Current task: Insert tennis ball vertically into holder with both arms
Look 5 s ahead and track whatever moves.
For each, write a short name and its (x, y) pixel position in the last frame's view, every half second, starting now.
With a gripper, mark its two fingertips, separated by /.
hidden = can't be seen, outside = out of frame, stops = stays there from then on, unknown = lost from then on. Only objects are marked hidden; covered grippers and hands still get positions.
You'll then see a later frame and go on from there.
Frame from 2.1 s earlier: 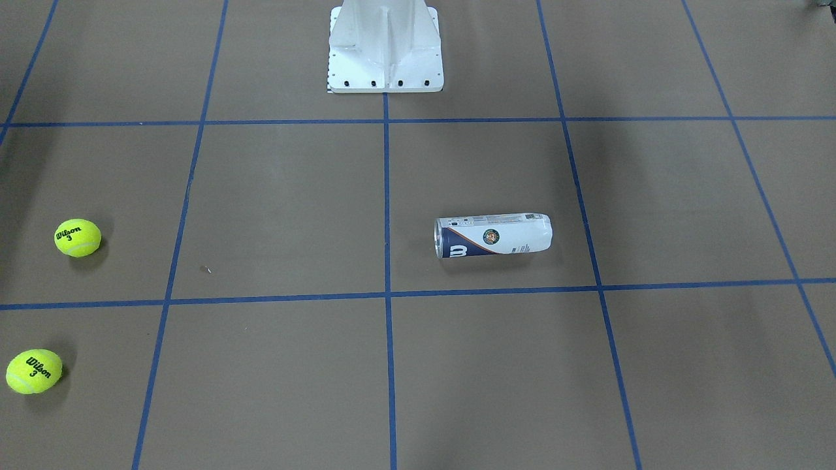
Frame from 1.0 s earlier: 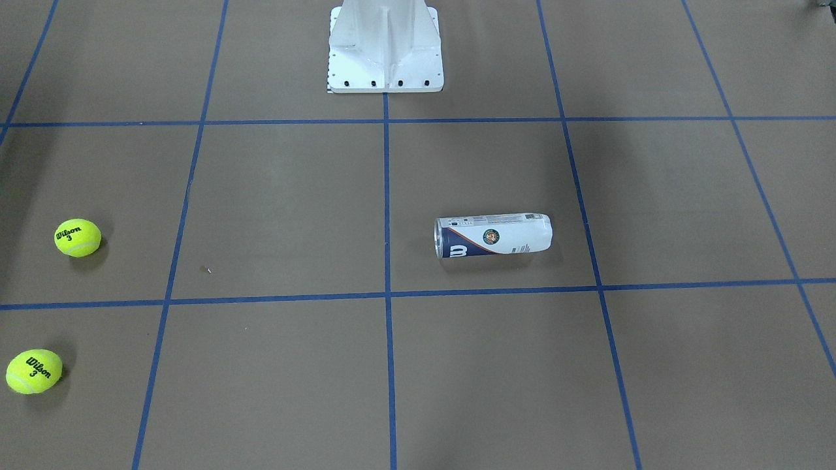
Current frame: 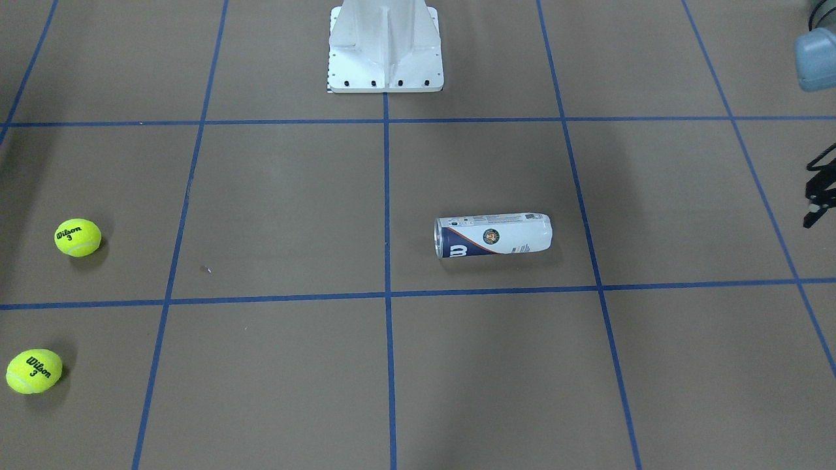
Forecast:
robot's left gripper: outside/(795, 231) (712, 277)/(655, 235) (582, 266)/(544, 219) (523, 264)/(500, 215) (473, 260)/(460, 214) (456, 258)/(447, 214) (450, 260)/(444, 218) (443, 254)/(438, 213) (444, 255)/(439, 214) (442, 256)/(437, 215) (438, 262)/(434, 222)

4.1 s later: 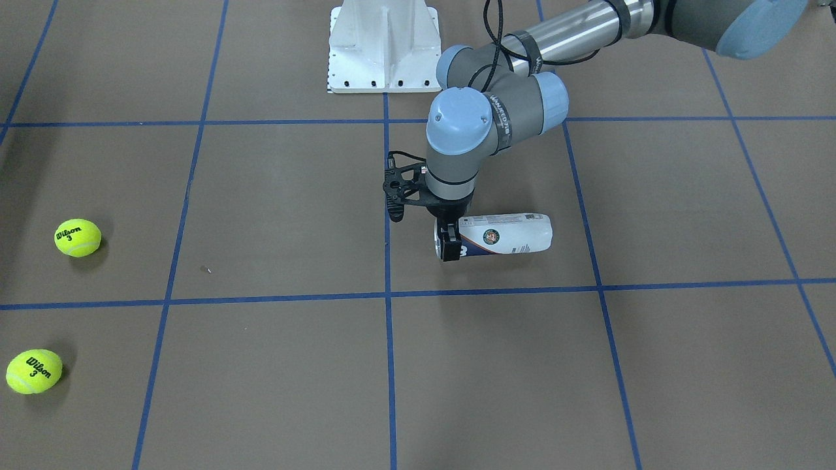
clear tennis ball can: (492, 235) (494, 237) (496, 239) (497, 241) (499, 243) (477, 239) (444, 230) (440, 226) (436, 222) stops
robot's left gripper: (444, 255)/(439, 214) (441, 258)/(436, 217) (438, 263)/(434, 223) (439, 265)/(435, 228) (440, 267)/(436, 234) (422, 254)/(414, 221) (392, 250)/(370, 216) (426, 240)/(391, 206) (454, 226)/(415, 191) (456, 209)/(418, 176) (453, 205)/(414, 174)

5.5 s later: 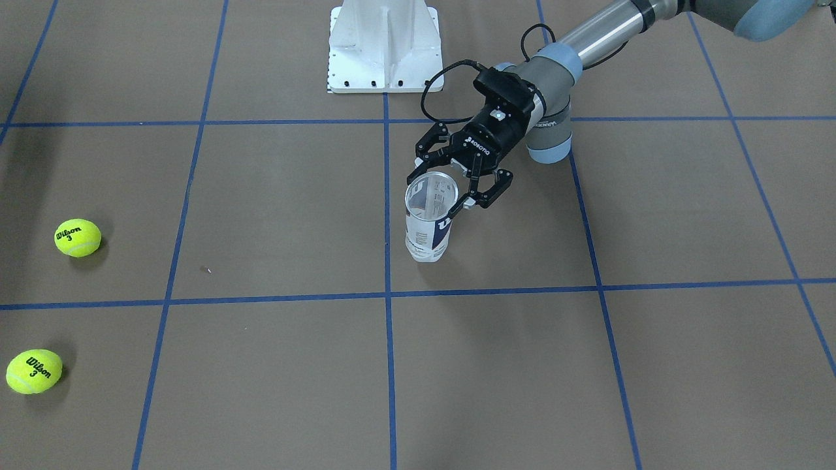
clear tennis ball can: (430, 218) (424, 219) (419, 220) (414, 221) stops
robot's left gripper: (439, 213)/(403, 183) (428, 213)/(393, 183) (427, 215)/(392, 186) (428, 217)/(393, 189) (430, 219)/(396, 190) (434, 220)/(396, 189) (435, 220)/(396, 188) (433, 215)/(390, 179) (435, 203)/(390, 165) (457, 212)/(409, 175) (519, 220)/(468, 186)

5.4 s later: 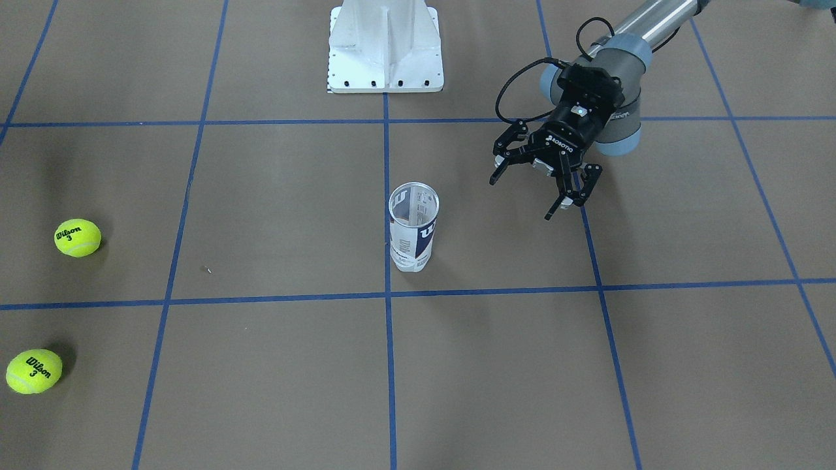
robot's left gripper: (548, 215)/(497, 182) (516, 212)/(477, 177) (509, 208)/(472, 175) stops
robot's right gripper: outside outside (1, 190)/outside (62, 206)/(9, 211) (71, 221)/(20, 227) (90, 226)/(40, 233) (96, 231)/(46, 238) (102, 236)/(52, 243) (104, 235)/(55, 242) (106, 234)/(59, 241) (98, 237)/(62, 243)

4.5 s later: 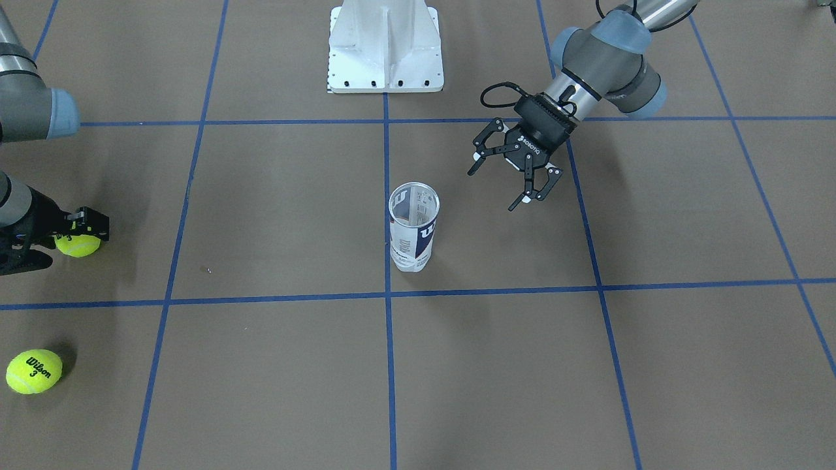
yellow tennis ball: (77, 238) (67, 244) (58, 251) (57, 258) (67, 264) (73, 264) stops
robot's left gripper: (507, 209)/(471, 176) (508, 209)/(471, 176) (504, 209)/(467, 176) (487, 224)/(450, 191) (473, 233)/(435, 203) (453, 238)/(416, 210) (445, 238)/(408, 211) (434, 238)/(398, 210) (432, 240)/(395, 212) (435, 243)/(397, 215) (435, 247)/(397, 221)
robot's right gripper: (106, 234)/(60, 241) (96, 238)/(60, 244) (75, 248)/(37, 256) (81, 258)/(42, 268) (90, 259)/(50, 271) (96, 259)/(54, 272) stops

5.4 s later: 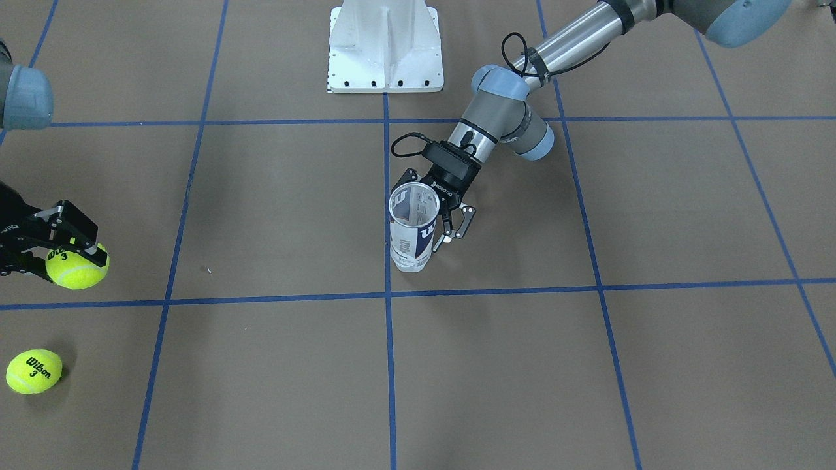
yellow tennis ball: (77, 264) (79, 262) (82, 260) (117, 253) (166, 243) (239, 220) (312, 196) (364, 185) (391, 188) (397, 190) (404, 192)
robot's right gripper: (100, 260)/(58, 274) (102, 258)/(60, 272) (106, 253)/(64, 269) (123, 248)/(82, 266) (186, 239)/(145, 257) (280, 211)/(240, 231) (358, 188)/(317, 207) (388, 182)/(348, 201) (415, 187)/(374, 206) (431, 189)/(391, 207) (430, 192)/(391, 209)

